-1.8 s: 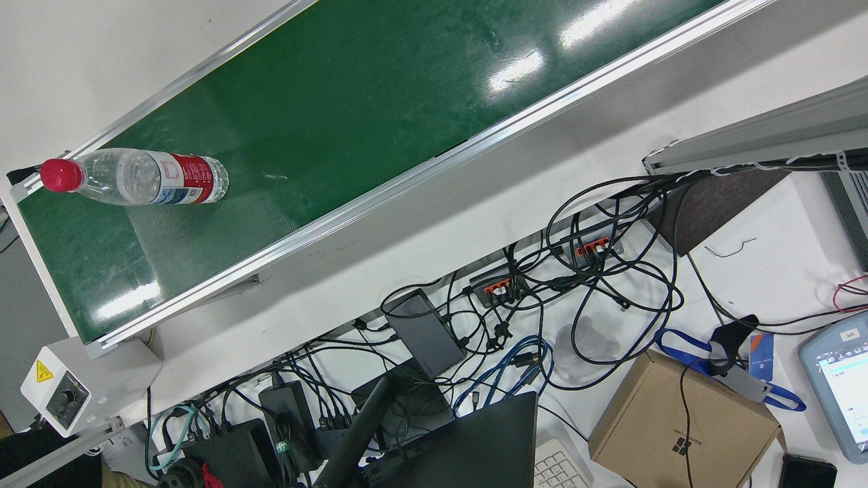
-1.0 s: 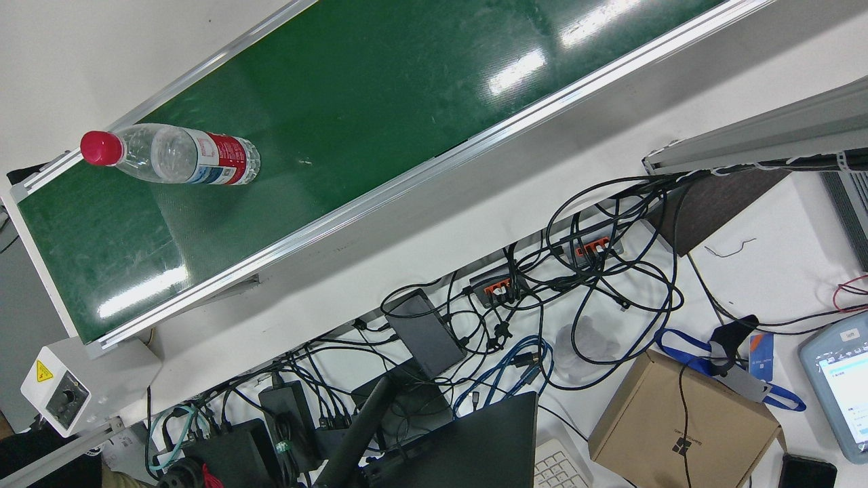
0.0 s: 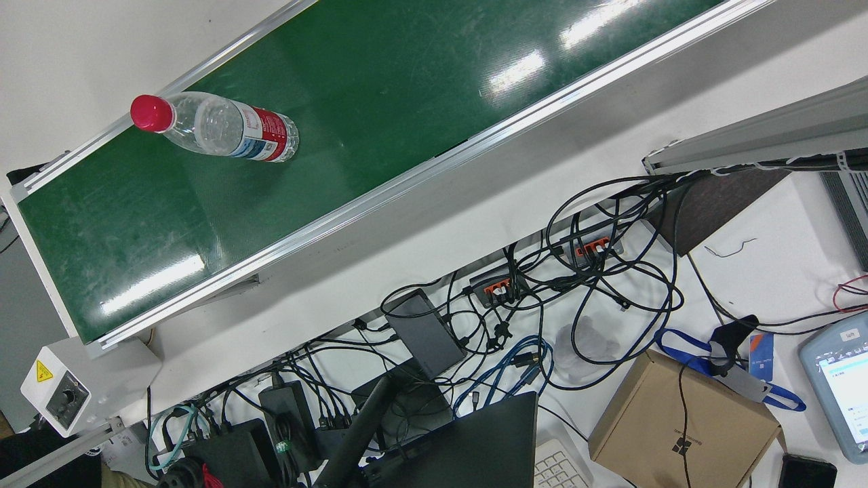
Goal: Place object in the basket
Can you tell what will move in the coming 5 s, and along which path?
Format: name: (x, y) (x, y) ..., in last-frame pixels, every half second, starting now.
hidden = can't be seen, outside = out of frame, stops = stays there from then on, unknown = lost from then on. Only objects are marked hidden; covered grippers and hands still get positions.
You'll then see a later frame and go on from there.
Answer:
clear water bottle with red cap: (221, 126) (246, 111) (271, 96) (296, 81) (322, 65) (349, 48) (377, 33) (405, 19) (433, 7) (467, 3) (484, 0)

